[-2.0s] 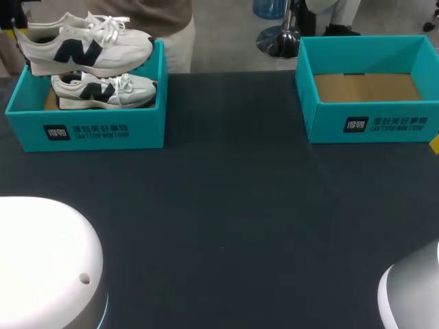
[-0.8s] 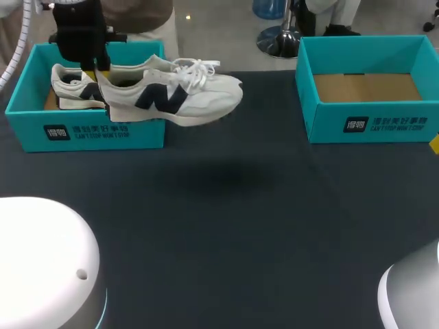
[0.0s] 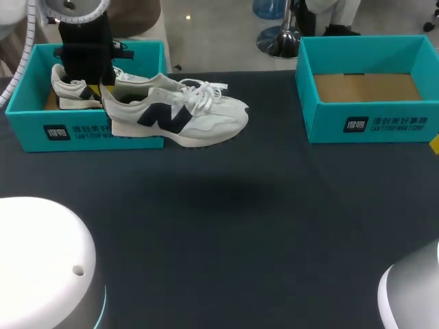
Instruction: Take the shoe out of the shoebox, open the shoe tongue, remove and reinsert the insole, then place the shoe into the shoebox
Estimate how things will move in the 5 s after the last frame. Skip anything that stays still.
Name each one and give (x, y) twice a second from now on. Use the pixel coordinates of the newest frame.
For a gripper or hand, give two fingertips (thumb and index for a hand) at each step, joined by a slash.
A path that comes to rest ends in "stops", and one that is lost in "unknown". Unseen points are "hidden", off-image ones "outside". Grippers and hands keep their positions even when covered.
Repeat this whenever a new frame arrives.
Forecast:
white sneaker with black logo: (174, 112) (178, 111) (208, 134) (220, 151) (223, 154) (229, 174) (238, 191) (242, 205) (244, 218) (241, 221) (241, 231)
left gripper: (101, 97)/(106, 95) (104, 98)/(110, 97) (131, 123)/(137, 122) (142, 139)/(147, 138) (145, 143)/(150, 142) (153, 160)/(159, 158) (166, 180)/(171, 179) (172, 196)/(178, 195) (176, 210)/(182, 209) (175, 215)/(180, 213) (177, 221)/(182, 220)
hand on the right: outside outside outside outside outside outside outside outside outside (121, 2)/(118, 8) (206, 30)/(218, 33)

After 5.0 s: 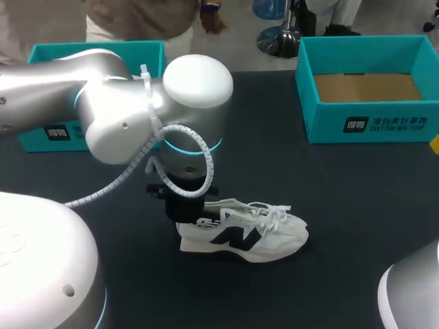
left gripper: (177, 221)/(182, 220) (178, 224)/(184, 223) (163, 213)/(196, 207) (150, 212)/(193, 201) (138, 217)/(181, 202) (127, 222)/(168, 203) (119, 227)/(156, 201) (110, 244)/(140, 208) (113, 247)/(140, 209) (115, 244)/(143, 207) (123, 249)/(143, 209)
hand on the right: (206, 30)/(218, 33) outside outside outside outside outside outside outside outside (264, 6)/(259, 11) (264, 21)/(260, 35)

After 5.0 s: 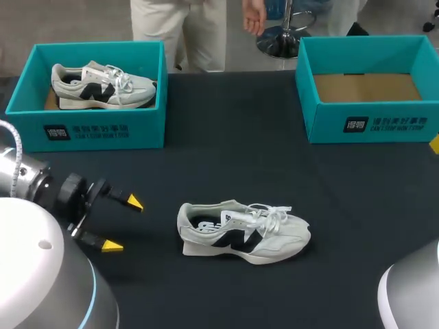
left gripper: (123, 249)/(143, 209) (139, 246)/(142, 208) (143, 247)/(141, 208) (150, 248)/(150, 211) (163, 248)/(163, 213) (177, 249)/(178, 213) (184, 248)/(182, 210) (193, 247)/(191, 209) (194, 247)/(193, 209) (193, 251)/(191, 212) (190, 251)/(189, 212)
hand on the right: (264, 21)/(260, 35) (257, 19)/(254, 34) (247, 19)/(243, 33) (245, 21)/(240, 35) (244, 22)/(239, 36) (244, 22)/(237, 36) (241, 23)/(235, 37) (239, 23)/(230, 37) (235, 23)/(228, 37) (232, 23)/(225, 37) (231, 23)/(224, 37)

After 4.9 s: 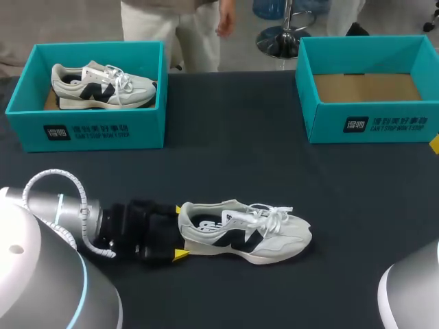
right gripper: (437, 154)/(438, 145) (437, 154)/(438, 145) (437, 154)/(438, 145) (437, 154)/(438, 145) (437, 154)/(438, 145) (437, 154)/(438, 145) (424, 157)/(430, 148) (359, 169)/(387, 160) (320, 176)/(361, 167) (312, 180)/(355, 173) (291, 190)/(339, 188)
hand on the left: outside outside outside outside outside outside outside outside (164, 18)/(157, 29) (145, 31)/(138, 39) (147, 35)/(141, 42)
hand on the right: (231, 23)/(224, 37) (230, 23)/(224, 38) (230, 23)/(223, 37) (230, 23)/(223, 37) (230, 23)/(223, 37) (230, 23)/(222, 37) (228, 23)/(222, 35) (220, 20)/(220, 27) (210, 17)/(215, 23) (204, 11)/(210, 16) (203, 8)/(208, 13)

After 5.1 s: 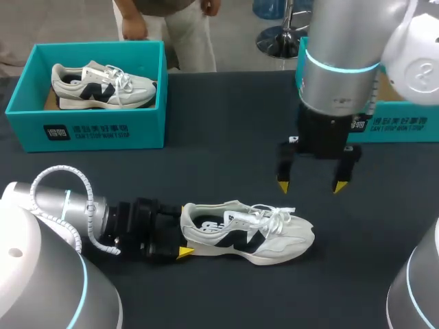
right gripper: (285, 193)/(334, 193) (276, 199)/(324, 202) (276, 199)/(325, 202) (264, 212)/(313, 220) (245, 214)/(291, 223) (233, 219)/(278, 224) (217, 217)/(263, 219) (206, 220)/(249, 219) (207, 224)/(249, 218) (213, 228)/(254, 217) (218, 230)/(258, 218)
hand on the left: (147, 35)/(141, 42) (140, 37)/(134, 38) (147, 29)/(141, 40) (140, 43)/(134, 48) outside outside outside outside outside outside outside
hand on the right: (203, 10)/(207, 15) (200, 5)/(203, 9) (195, 10)/(200, 16) (204, 43)/(225, 57) (224, 50)/(238, 58) (213, 53)/(236, 52) (203, 46)/(223, 46) (198, 39)/(219, 43) (201, 44)/(223, 44) (203, 47)/(224, 46) (203, 50)/(223, 49)

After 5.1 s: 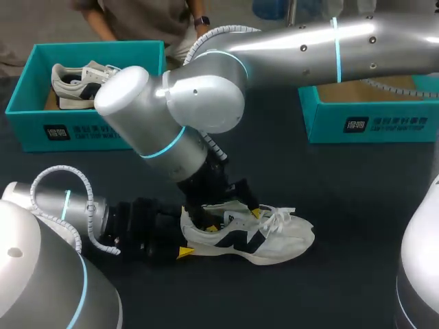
right gripper: (219, 231)/(259, 219) (220, 232)/(261, 219) (222, 232)/(263, 220) (225, 230)/(265, 218) (225, 229)/(264, 217) (237, 226)/(262, 219) (248, 221)/(261, 218) (247, 218)/(266, 213) (237, 217)/(260, 212) (247, 215)/(256, 212) (266, 212)/(272, 211)
hand on the right: (202, 51)/(223, 50) (203, 51)/(224, 50) (204, 52)/(225, 51) (206, 54)/(226, 51) (206, 54)/(226, 51) (206, 54)/(226, 51) (206, 54)/(226, 51) (206, 53)/(227, 51) (206, 50)/(226, 48) (204, 46)/(218, 47) (199, 40)/(216, 43)

